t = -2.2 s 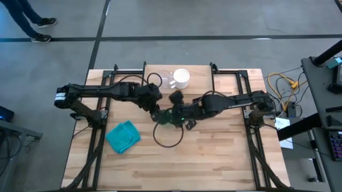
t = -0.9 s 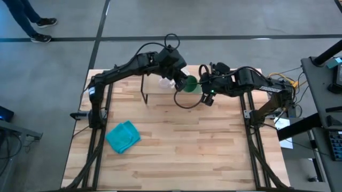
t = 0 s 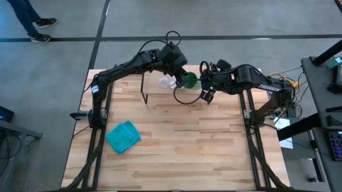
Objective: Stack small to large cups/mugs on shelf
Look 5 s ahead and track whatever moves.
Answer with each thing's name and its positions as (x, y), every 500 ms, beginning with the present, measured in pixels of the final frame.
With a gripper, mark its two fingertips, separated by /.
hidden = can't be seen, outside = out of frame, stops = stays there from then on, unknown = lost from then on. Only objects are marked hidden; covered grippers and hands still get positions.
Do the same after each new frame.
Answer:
robot's right gripper: (205, 80)/(207, 77) (205, 80)/(207, 77) (205, 80)/(206, 77) (196, 84)/(197, 80) (200, 90)/(198, 84) (198, 88)/(197, 82) (198, 87)/(196, 83) (196, 88)/(195, 86) (195, 88)/(195, 88) (195, 91)/(195, 90) (194, 91)/(194, 91)

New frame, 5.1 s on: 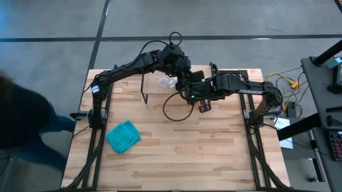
green plastic cup: (192, 85) (197, 82) (200, 78) (200, 75) stops
robot's left gripper: (193, 74)/(193, 75) (191, 68)/(191, 70) (173, 49)/(174, 52) (159, 43)/(160, 46) (157, 46)/(158, 49) (147, 43)/(148, 47) (147, 45)/(148, 48) (127, 37)/(129, 40) (103, 51)/(104, 53) (82, 62)/(84, 64) (95, 76)/(96, 78)
robot's right gripper: (194, 91)/(194, 91) (198, 90)/(198, 90) (202, 85)/(202, 85) (202, 80)/(202, 80) (202, 80)/(202, 80) (199, 81)/(199, 80) (199, 78)/(199, 74) (200, 63)/(201, 60) (214, 65)/(216, 62) (229, 69)/(230, 66) (226, 82)/(227, 80)

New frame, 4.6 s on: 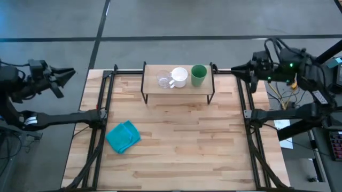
robot's left gripper: (83, 65)/(84, 67) (97, 79)/(98, 81) (108, 88)/(109, 89) (125, 93)/(125, 95) (132, 97)/(132, 98) (133, 98)/(133, 99) stops
robot's right gripper: (229, 71)/(230, 69) (227, 84)/(227, 82) (225, 98)/(225, 96) (228, 102)/(228, 100) (220, 106)/(219, 104) (217, 109)/(217, 107) stops

